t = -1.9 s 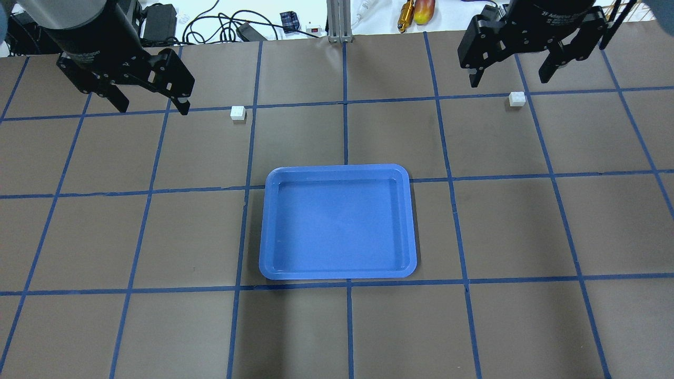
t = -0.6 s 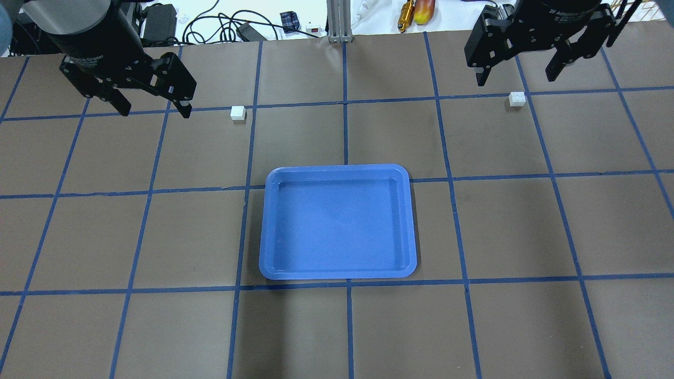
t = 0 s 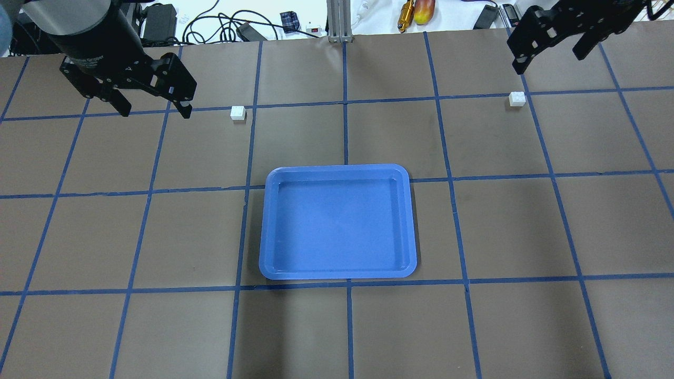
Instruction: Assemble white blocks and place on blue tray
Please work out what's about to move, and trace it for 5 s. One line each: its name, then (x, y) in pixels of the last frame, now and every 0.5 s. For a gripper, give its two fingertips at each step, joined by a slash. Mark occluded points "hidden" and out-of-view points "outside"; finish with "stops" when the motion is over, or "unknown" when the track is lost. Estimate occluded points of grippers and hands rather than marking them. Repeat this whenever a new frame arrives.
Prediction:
white block: (238, 113) (238, 113) (238, 113) (238, 113) (238, 113) (242, 116) (253, 126) (263, 135) (290, 157) (320, 183) (328, 205)
robot's left gripper: (131, 112)/(187, 114) (164, 100)/(210, 100) (199, 82)/(236, 82) (216, 93)/(248, 94) (226, 108)/(252, 109) (227, 112)/(252, 112) (234, 118)/(246, 118) (248, 127)/(261, 127) (290, 164)/(305, 162) (318, 196)/(332, 194) (329, 220)/(344, 218)
robot's right gripper: (539, 67)/(587, 48) (558, 69)/(584, 42) (531, 87)/(537, 60) (519, 101)/(516, 73) (521, 106)/(518, 78) (526, 107)/(526, 79) (525, 109)/(525, 83) (521, 112)/(519, 87) (520, 114)/(516, 89) (518, 107)/(516, 96) (502, 93)/(499, 81)

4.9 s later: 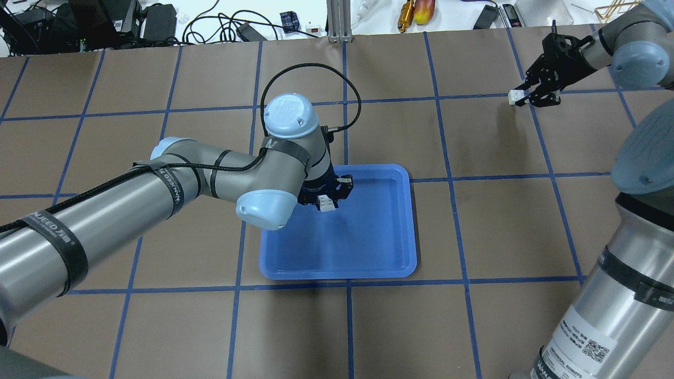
white block: (326, 202) (332, 214) (337, 226) stops
white block: (516, 97) (477, 119) (437, 142) (414, 172) (388, 209) (376, 227) (367, 223) (358, 220) (354, 224) stops
robot's left gripper: (327, 216)/(341, 214) (331, 234)/(345, 232) (321, 229)/(351, 225) (301, 216)/(336, 208) (302, 227)/(318, 222) (312, 228)/(313, 228) stops
robot's right gripper: (509, 96)/(506, 85) (466, 107)/(462, 95) (427, 160)/(420, 148) (412, 190)/(407, 177) (390, 218)/(387, 205) (375, 239)/(373, 225) (363, 231)/(363, 218) (359, 228)/(359, 214) (353, 233)/(353, 219) (353, 234)/(352, 220) (355, 241)/(354, 208)

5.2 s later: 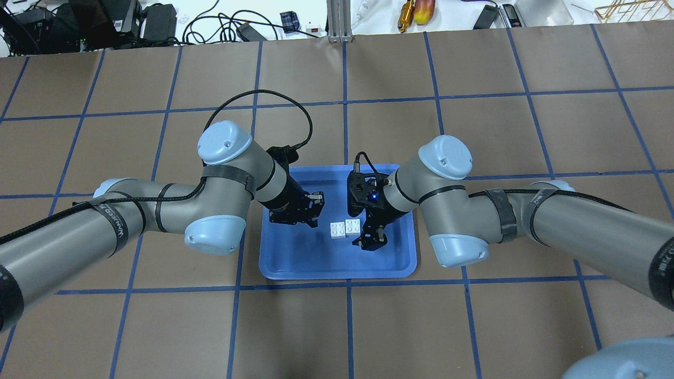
robot's left gripper: (319, 228)/(319, 227) (329, 235)/(329, 235) (331, 236)/(331, 236) (334, 235)/(335, 235) (336, 232)/(336, 232) (335, 232)/(335, 232) (330, 233)/(331, 233) (332, 235)/(332, 235) (335, 235)/(335, 235) (338, 233)/(338, 233) (338, 229)/(338, 229)
robot's right gripper: (357, 236)/(357, 200) (382, 214)/(385, 176) (398, 191)/(408, 150) (406, 165)/(427, 123) (417, 143)/(457, 108) (421, 137)/(474, 116) (440, 116)/(499, 104) (458, 101)/(522, 97) (479, 100)/(544, 94) (481, 92)/(546, 87) (478, 90)/(544, 85)

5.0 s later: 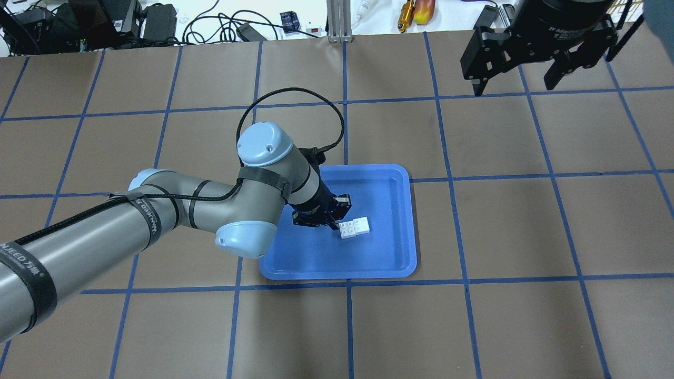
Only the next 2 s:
robot's left gripper: (337, 228)/(337, 228) (317, 201)/(317, 201) (259, 152)/(261, 152) (182, 115)/(194, 115) (136, 104)/(187, 106)

